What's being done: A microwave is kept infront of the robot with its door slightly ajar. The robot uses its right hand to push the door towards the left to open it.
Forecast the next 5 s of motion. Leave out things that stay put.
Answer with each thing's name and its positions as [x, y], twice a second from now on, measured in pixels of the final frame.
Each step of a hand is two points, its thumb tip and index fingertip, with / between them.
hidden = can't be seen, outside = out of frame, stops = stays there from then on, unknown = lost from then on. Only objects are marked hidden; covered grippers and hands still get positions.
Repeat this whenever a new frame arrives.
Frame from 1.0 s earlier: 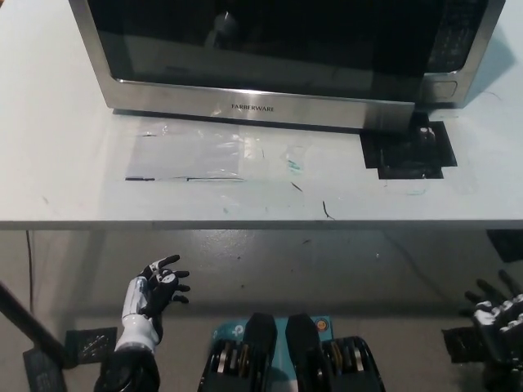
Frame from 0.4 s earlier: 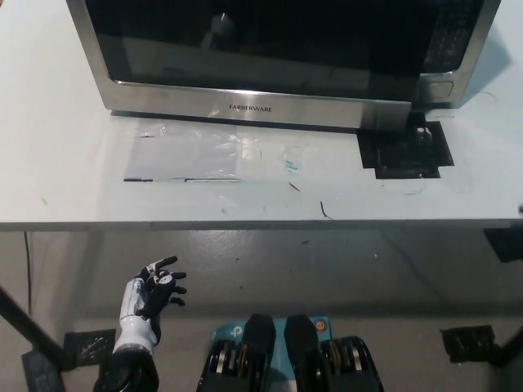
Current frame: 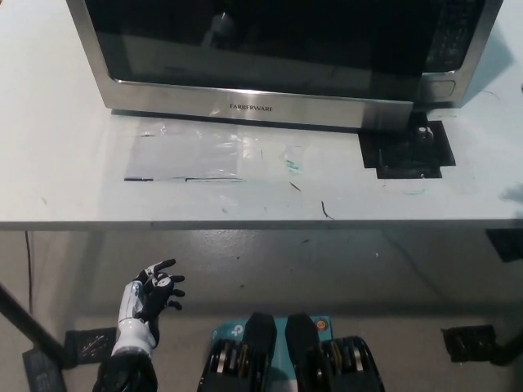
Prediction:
microwave door with steel trim: [252, 51] [254, 50] [253, 49] [251, 49] [246, 49] [241, 57] [238, 78] [231, 112] [214, 133] [196, 146] [168, 161]
left robot hand: [158, 275]/[174, 261] [159, 276]/[175, 262] [160, 276]/[176, 263] [160, 275]/[177, 261] [160, 274]/[177, 260] [162, 274]/[177, 259] [162, 274]/[178, 260] [162, 275]/[178, 261] [164, 273]/[179, 260] [165, 269]/[181, 255] [171, 266]/[187, 253]
right robot hand: outside [477, 34]/[488, 8] [451, 41]/[471, 18] [442, 51]/[458, 30] [415, 59]/[429, 36] [409, 84]/[422, 65] [397, 144]/[402, 126] [358, 220]/[363, 199] [324, 260]/[325, 243] [306, 282]/[297, 270] [331, 319]/[316, 303]

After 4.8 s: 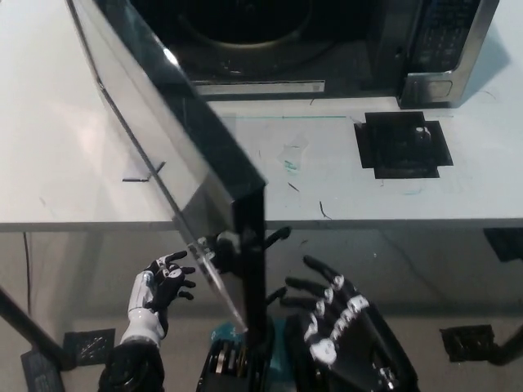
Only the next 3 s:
microwave door with steel trim: [178, 157] [149, 168] [132, 175] [131, 175] [137, 172] stops
left robot hand: [170, 266]/[186, 253] [174, 265]/[190, 252] [175, 262]/[192, 248] [173, 255]/[189, 241] [170, 250]/[186, 236] stops
right robot hand: [302, 317]/[281, 301] [391, 322]/[385, 306] [445, 316]/[449, 299] [458, 310]/[463, 293] [460, 312]/[464, 296] [462, 311]/[466, 295] [474, 305]/[478, 289]

